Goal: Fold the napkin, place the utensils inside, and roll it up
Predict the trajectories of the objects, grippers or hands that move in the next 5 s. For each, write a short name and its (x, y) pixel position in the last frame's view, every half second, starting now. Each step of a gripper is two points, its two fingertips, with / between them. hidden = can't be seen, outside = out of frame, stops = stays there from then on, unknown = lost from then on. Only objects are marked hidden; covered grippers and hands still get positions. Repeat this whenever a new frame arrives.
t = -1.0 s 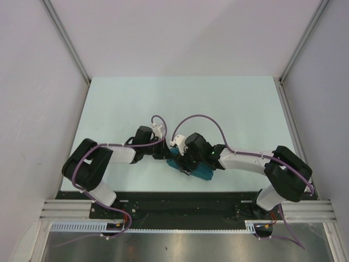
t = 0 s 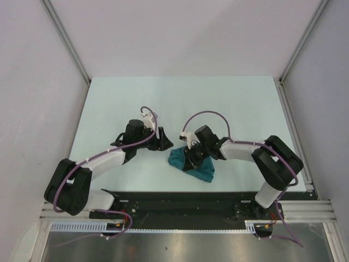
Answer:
robot's left gripper: (163, 143)/(173, 144) (167, 153)/(174, 154) (174, 159)/(177, 159) (179, 155)/(179, 155) (180, 155)/(180, 155) (180, 155)/(180, 155) (171, 149)/(180, 150) (164, 151)/(172, 153) (170, 153)/(176, 154) (172, 157)/(172, 157) (173, 156)/(173, 156)
robot's right gripper: (183, 170)/(185, 168) (185, 169)/(186, 168) (186, 167)/(187, 167) (189, 158)/(193, 157) (185, 169)/(192, 160) (186, 169)/(193, 159) (188, 166)/(190, 163) (184, 168)/(185, 167) (181, 169)/(182, 168) (181, 168)/(184, 166) (181, 159)/(188, 150)

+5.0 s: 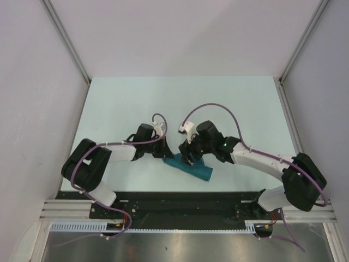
robot's left gripper: (173, 156)/(173, 156) (176, 155)/(176, 155) (167, 150)/(176, 150) (160, 151)/(168, 152) (165, 156)/(170, 157) (169, 158)/(169, 158) (170, 158)/(170, 158) (171, 157)/(171, 157) (171, 152)/(174, 152) (160, 136)/(168, 135) (139, 128)/(151, 125)
robot's right gripper: (181, 161)/(188, 151) (184, 172)/(190, 162) (185, 169)/(187, 166) (183, 171)/(185, 169) (183, 170)/(184, 170) (181, 167)/(186, 165) (177, 170)/(185, 158) (183, 175)/(189, 163) (185, 170)/(193, 159) (184, 166)/(191, 158) (181, 167)/(190, 158)

